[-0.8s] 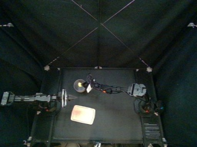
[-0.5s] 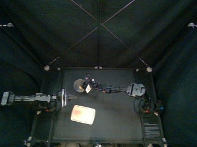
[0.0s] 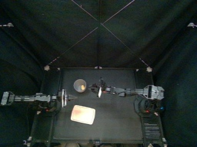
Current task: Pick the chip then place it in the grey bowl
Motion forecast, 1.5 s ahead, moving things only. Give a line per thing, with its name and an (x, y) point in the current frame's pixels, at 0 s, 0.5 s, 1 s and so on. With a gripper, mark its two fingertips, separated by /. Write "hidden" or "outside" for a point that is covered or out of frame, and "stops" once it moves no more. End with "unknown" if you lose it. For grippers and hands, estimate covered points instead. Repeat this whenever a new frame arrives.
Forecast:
right gripper: (88, 86)/(88, 89) (103, 99)/(103, 103) (114, 99)/(114, 103) (113, 100)/(114, 104)

